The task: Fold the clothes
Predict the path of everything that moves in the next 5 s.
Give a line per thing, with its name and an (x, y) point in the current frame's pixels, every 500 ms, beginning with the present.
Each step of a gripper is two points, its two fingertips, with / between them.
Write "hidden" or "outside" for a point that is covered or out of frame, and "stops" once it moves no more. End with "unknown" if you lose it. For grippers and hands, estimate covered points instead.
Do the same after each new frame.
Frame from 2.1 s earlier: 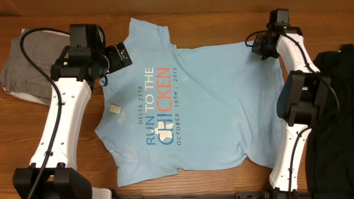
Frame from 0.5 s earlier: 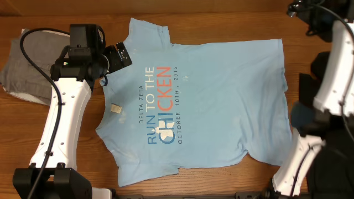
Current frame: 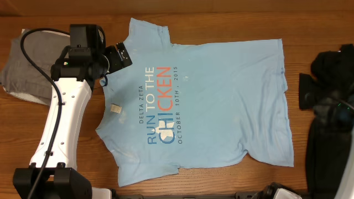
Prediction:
robot's right gripper: (319, 117)/(323, 122) (278, 141)/(278, 141) (275, 146)/(275, 146) (288, 139)/(288, 140) (296, 135)/(296, 135) (293, 147)/(293, 147) (302, 141)/(302, 141) (302, 105)/(318, 122) (290, 93)/(309, 115) (294, 81)/(312, 103) (294, 81)/(312, 103)

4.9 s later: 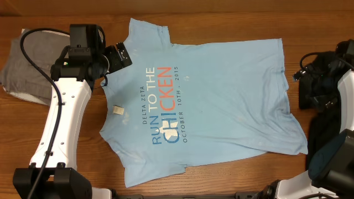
robot's left gripper: (101, 67)/(126, 55) (115, 95)/(130, 90) (128, 147)/(150, 146) (148, 177)/(163, 178) (144, 182)/(159, 181) (147, 179)/(158, 178) (151, 179)/(153, 179) (155, 169)/(156, 169) (149, 148)/(150, 148) (144, 133)/(150, 132) (143, 129)/(160, 128)

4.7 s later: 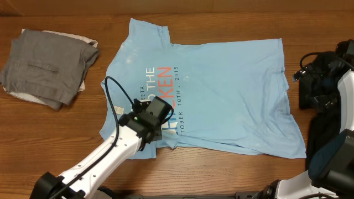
robot's left gripper: (135, 132)/(150, 130) (149, 144)/(166, 144) (148, 156)/(165, 156) (150, 157)/(153, 157) (147, 145)/(147, 145) (124, 133)/(126, 132) (120, 122)/(134, 120) (128, 137)/(148, 136) (120, 145)/(135, 139) (126, 147)/(139, 140) (124, 144)/(137, 138)

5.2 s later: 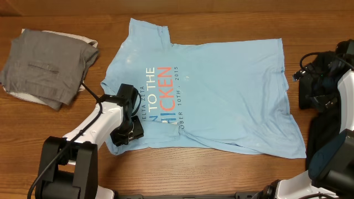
robot's left gripper: (124, 143)/(136, 138) (130, 140)/(136, 137) (129, 142)/(139, 137) (128, 138)/(139, 134) (135, 137)/(146, 131) (136, 131)/(147, 125) (130, 130)/(144, 123) (127, 145)/(141, 137) (130, 143)/(142, 136) (128, 140)/(142, 133) (128, 134)/(141, 128)

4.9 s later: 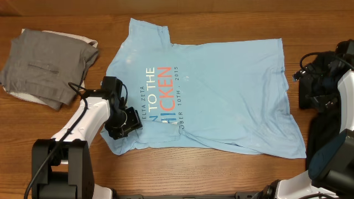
robot's left gripper: (128, 135)/(141, 128) (130, 134)/(144, 127) (131, 139)/(144, 132) (135, 136)/(146, 129) (132, 140)/(146, 132) (133, 141)/(144, 135) (138, 139)/(138, 139) (138, 137)/(138, 137) stops
robot's right gripper: (294, 81)/(312, 103) (294, 81)/(312, 103) (294, 81)/(312, 103) (294, 81)/(312, 103) (294, 81)/(312, 103) (294, 81)/(312, 103) (294, 81)/(312, 103) (294, 81)/(312, 103) (294, 81)/(312, 103) (297, 107)/(307, 120) (320, 134)/(327, 148)

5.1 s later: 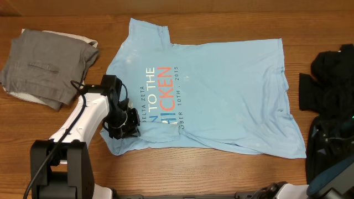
light blue printed T-shirt: (198, 96) (198, 96) (198, 96) (198, 96) (197, 95) (194, 90) (192, 86) (193, 84) stops
robot's left gripper: (137, 136)/(139, 135) (137, 136)/(140, 135) (137, 136)/(140, 134) (137, 137)/(137, 137) (129, 136)/(129, 136) (122, 124)/(122, 124) (117, 102)/(117, 102) (120, 86)/(120, 86) (133, 85)/(133, 85) (121, 85)/(121, 85) (120, 85)/(120, 85)
robot's right gripper: (315, 137)/(321, 150) (295, 144)/(302, 160) (295, 147)/(302, 162) (297, 153)/(297, 153) (303, 140)/(303, 140) (303, 113)/(303, 113) (294, 89)/(294, 89) (294, 87)/(295, 87) (290, 86)/(290, 86) (283, 80)/(283, 80) (284, 73)/(284, 73)

